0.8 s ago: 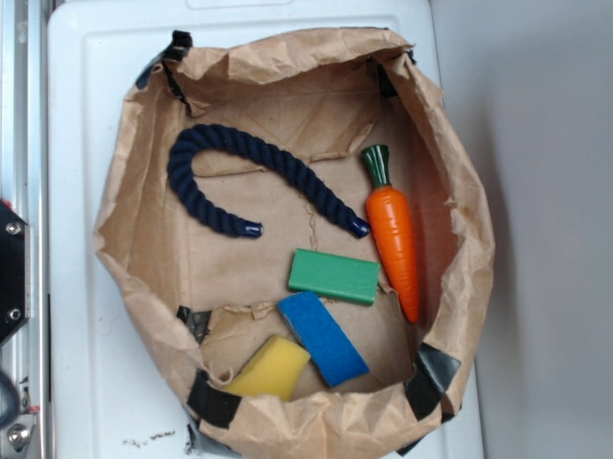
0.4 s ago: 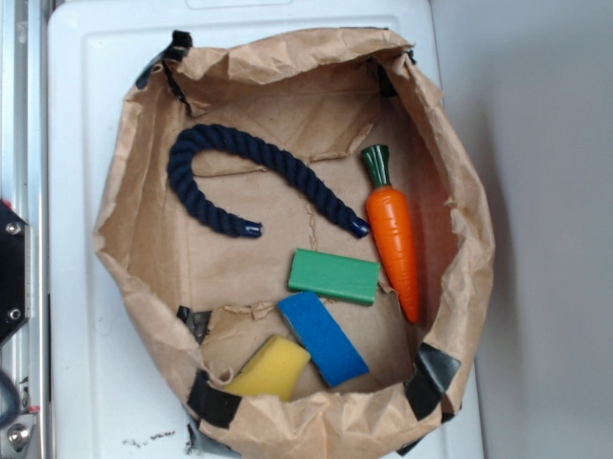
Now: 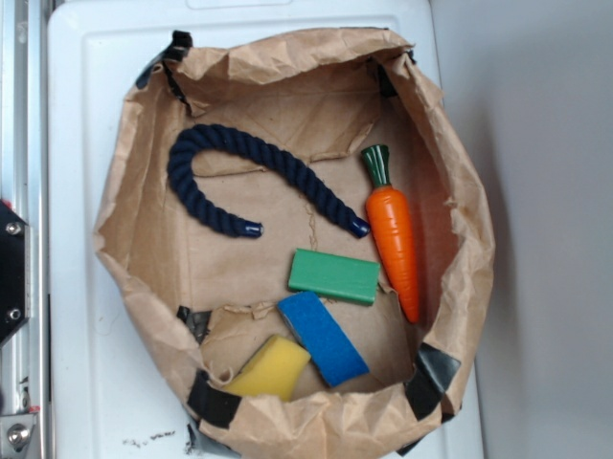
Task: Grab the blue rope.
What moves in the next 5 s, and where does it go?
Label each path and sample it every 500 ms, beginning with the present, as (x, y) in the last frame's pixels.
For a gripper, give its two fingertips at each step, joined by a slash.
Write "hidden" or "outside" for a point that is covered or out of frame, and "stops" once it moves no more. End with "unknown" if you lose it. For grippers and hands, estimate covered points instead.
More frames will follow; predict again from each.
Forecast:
black robot gripper: outside outside outside (278, 287)/(308, 196) (278, 287)/(308, 196) (295, 244)/(320, 160) (298, 222)/(322, 143) (282, 233)/(307, 153) (265, 244)/(293, 163) (287, 230)/(311, 149) (299, 224)/(323, 144)

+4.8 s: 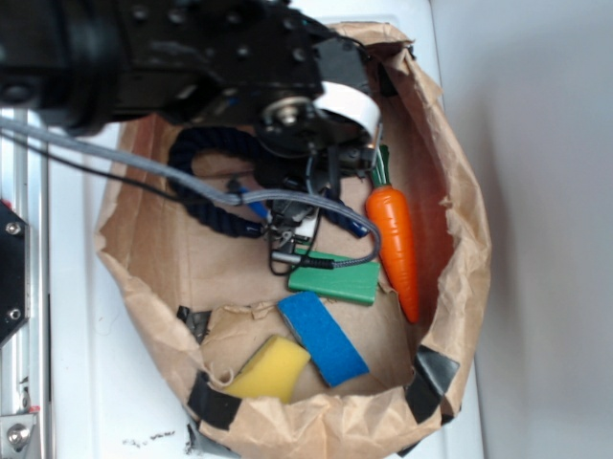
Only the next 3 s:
blue sponge: (323, 339) (325, 343) (327, 348) (333, 357) stops
black robot gripper: (300, 222)/(322, 142) (298, 228)/(324, 148) (297, 234)/(326, 155) (292, 234)/(326, 166) (300, 224)/(316, 191) (307, 219)/(319, 197) (306, 201)/(318, 178)

